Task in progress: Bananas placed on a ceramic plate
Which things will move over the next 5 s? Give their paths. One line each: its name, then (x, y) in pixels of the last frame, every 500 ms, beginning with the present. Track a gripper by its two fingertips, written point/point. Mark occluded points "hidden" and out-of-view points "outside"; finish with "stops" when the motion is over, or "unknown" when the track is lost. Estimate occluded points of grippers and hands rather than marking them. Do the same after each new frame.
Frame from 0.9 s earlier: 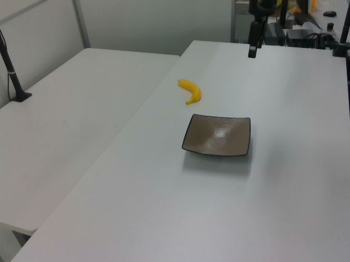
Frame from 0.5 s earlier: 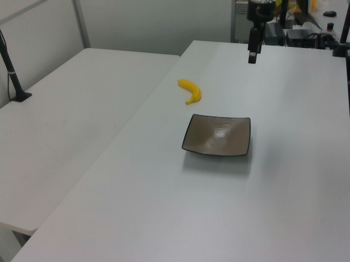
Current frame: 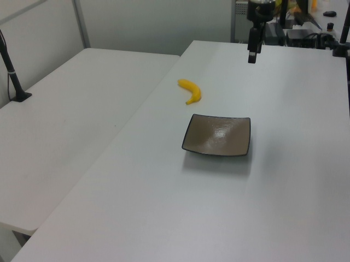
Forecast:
yellow banana: (192, 90) (192, 90) (192, 90) (192, 90) (192, 90) (192, 90) (192, 90) (192, 90) (191, 91) (190, 91) (190, 74)
gripper: (256, 53)/(251, 63) (247, 48)/(235, 55) (230, 49)/(213, 53) (212, 61)/(194, 62) (207, 75)/(189, 77) (205, 79)/(188, 81) (200, 85)/(183, 86) (198, 86)/(184, 88) (196, 88)/(186, 90) (194, 89)/(188, 90) (191, 75)/(186, 76)

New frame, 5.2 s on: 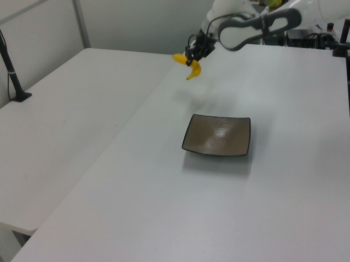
yellow banana: (190, 64) (210, 53) (231, 57) (240, 74) (231, 91) (223, 108) (219, 120) (217, 129) (216, 133) stops
gripper: (193, 64)/(188, 65) (214, 50)/(208, 52) (235, 58)/(231, 59) (246, 73)/(243, 74) (234, 91)/(230, 91) (226, 108)/(222, 108) (222, 121)/(218, 121) (225, 123)/(217, 125) (224, 106)/(215, 109) (252, 64)/(246, 70) (261, 41)/(255, 51)

